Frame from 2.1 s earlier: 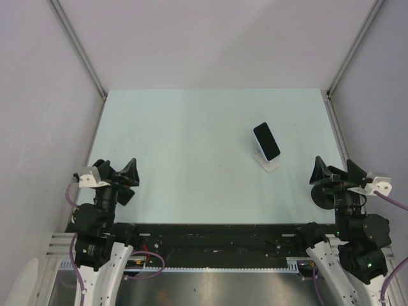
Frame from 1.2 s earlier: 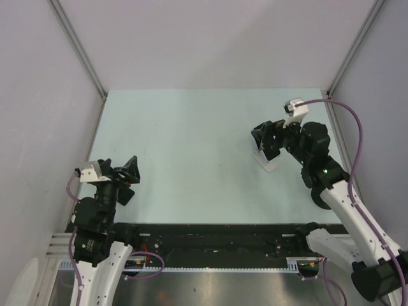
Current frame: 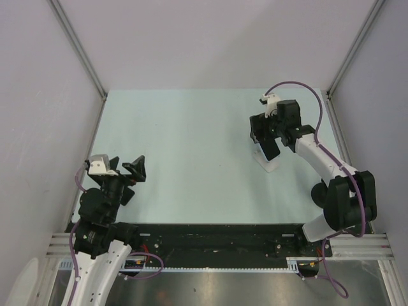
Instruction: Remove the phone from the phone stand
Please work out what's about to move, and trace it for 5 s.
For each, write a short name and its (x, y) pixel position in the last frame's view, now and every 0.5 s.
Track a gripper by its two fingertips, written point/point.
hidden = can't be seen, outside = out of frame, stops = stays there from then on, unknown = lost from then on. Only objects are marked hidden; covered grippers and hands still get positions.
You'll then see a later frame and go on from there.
phone in light blue case: (266, 142) (266, 142) (266, 142) (266, 138) (255, 136) (237, 145) (229, 150) (218, 144) (201, 131) (184, 119) (179, 123)
robot's left gripper: (119, 156)/(143, 155) (121, 156)/(144, 156) (125, 156)/(148, 156) (140, 156)/(162, 159) (174, 153)/(192, 161) (204, 154)/(221, 165) (212, 157)/(225, 164) (222, 160)/(222, 161) (207, 155)/(209, 156) (182, 134)/(183, 134) (175, 137)/(176, 136)
robot's right gripper: (251, 135)/(270, 128) (252, 136)/(269, 129) (252, 139)/(269, 131) (254, 132)/(272, 125) (248, 122)/(266, 123) (228, 131)/(244, 135) (223, 134)/(238, 139) (221, 134)/(236, 139) (233, 129)/(252, 132) (251, 139)/(273, 139) (252, 145)/(275, 145)

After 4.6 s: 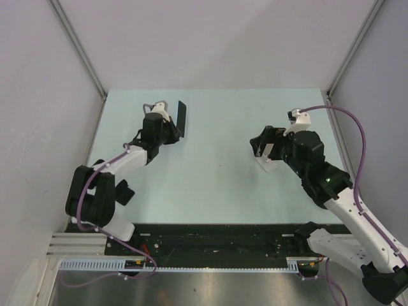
phone in light blue case: (181, 119) (178, 124) (176, 128) (173, 130) (172, 131) stops
robot's left gripper: (179, 133)/(180, 133) (175, 138)/(176, 138) (174, 140)/(176, 139) (169, 141)/(174, 139) (163, 142)/(176, 137) (161, 133)/(179, 129) (165, 137)/(184, 140) (162, 138)/(181, 141) (160, 138)/(179, 142) (160, 137)/(180, 139) (159, 119)/(181, 122)
robot's right gripper: (252, 140)/(274, 140) (252, 146)/(274, 145) (251, 146)/(274, 146) (252, 146)/(274, 146) (253, 148)/(276, 147) (257, 148)/(280, 145) (256, 149)/(279, 145) (255, 150)/(278, 145) (254, 151)/(277, 146) (253, 152)/(276, 147) (255, 147)/(277, 143)

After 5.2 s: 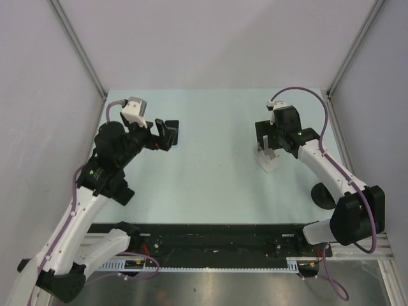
white phone stand: (266, 156) (266, 156) (266, 156) (278, 136) (300, 125) (307, 125) stops
robot's left gripper: (154, 123)/(176, 129) (149, 144)/(171, 151) (147, 142)/(170, 150) (148, 143)/(171, 150) (149, 144)/(171, 151) (148, 144)/(171, 151) (148, 144)/(171, 152) (148, 144)/(171, 151) (141, 144)/(165, 148) (117, 149)/(142, 144) (86, 170)/(107, 154)
robot's right gripper: (260, 144)/(281, 141) (257, 151)/(276, 144) (258, 150)/(274, 143) (269, 130)/(282, 124) (297, 114)/(311, 111) (304, 118)/(319, 117) (305, 118)/(319, 118) (301, 118)/(321, 118) (295, 93)/(319, 94) (246, 129)/(268, 125) (235, 149)/(254, 143)

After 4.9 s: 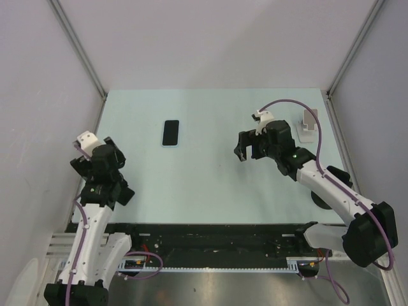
black phone: (106, 176) (108, 175) (109, 175) (110, 175) (110, 175) (110, 175) (108, 174) (107, 162) (117, 150) (135, 143) (149, 138)
robot's left gripper: (88, 167)/(110, 152) (83, 177)/(103, 161) (86, 174)/(105, 158) (88, 176)/(105, 158) (89, 179)/(105, 161) (93, 182)/(107, 164) (94, 181)/(107, 165) (90, 164)/(105, 149) (105, 137)/(124, 128) (133, 123)/(151, 120) (142, 130)/(158, 130)

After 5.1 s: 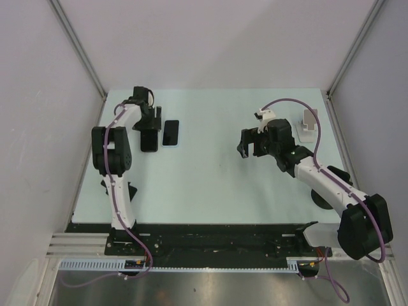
black phone: (149, 138) (150, 136) (150, 137) (150, 136) (150, 136) (151, 135) (156, 133) stops
robot's left gripper: (143, 130)/(159, 130) (145, 130)/(160, 130) (141, 128)/(160, 128) (140, 136)/(158, 135) (143, 136)/(158, 135) (146, 133)/(160, 132) (150, 132)/(165, 132) (148, 132)/(165, 131) (147, 126)/(166, 124) (189, 133)/(208, 134) (189, 142)/(208, 143)

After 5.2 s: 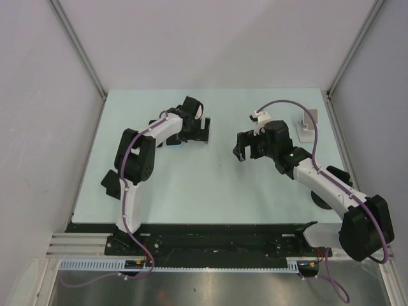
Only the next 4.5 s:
black phone stand: (119, 186) (119, 186) (119, 186) (119, 186) (119, 186) (119, 186) (119, 186) (120, 185) (130, 178) (168, 171)
robot's left gripper: (188, 141)/(206, 142) (184, 143)/(203, 143) (182, 143)/(201, 143) (166, 128)/(187, 126) (109, 156)/(129, 144) (94, 187)/(110, 168) (102, 186)/(116, 167) (103, 185)/(113, 172) (112, 174)/(124, 162) (160, 160)/(175, 153)
robot's right gripper: (234, 151)/(252, 144) (234, 151)/(252, 144) (233, 151)/(252, 144) (234, 149)/(253, 142) (231, 150)/(249, 142) (230, 150)/(248, 142) (230, 150)/(248, 142) (230, 150)/(248, 142) (222, 155)/(239, 146) (194, 179)/(207, 163)

